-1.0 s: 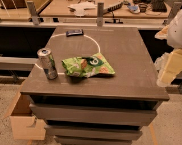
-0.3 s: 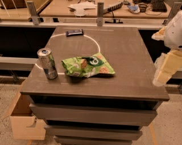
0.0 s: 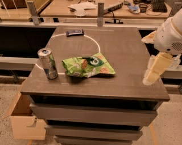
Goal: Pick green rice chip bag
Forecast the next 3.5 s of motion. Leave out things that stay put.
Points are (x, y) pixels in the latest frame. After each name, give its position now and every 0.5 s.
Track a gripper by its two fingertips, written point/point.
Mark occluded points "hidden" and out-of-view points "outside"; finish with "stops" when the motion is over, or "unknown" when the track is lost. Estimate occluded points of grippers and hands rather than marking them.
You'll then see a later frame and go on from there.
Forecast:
green rice chip bag: (88, 66) (88, 66) (88, 66) (88, 66) (88, 66) (84, 69) (91, 64) (100, 58)
robot gripper: (146, 83)/(142, 40) (128, 82)/(126, 44) (111, 80)/(113, 46) (99, 79)/(102, 48) (88, 75)/(91, 54) (84, 69)/(86, 59) (91, 60)/(91, 55) (98, 52)/(98, 49)

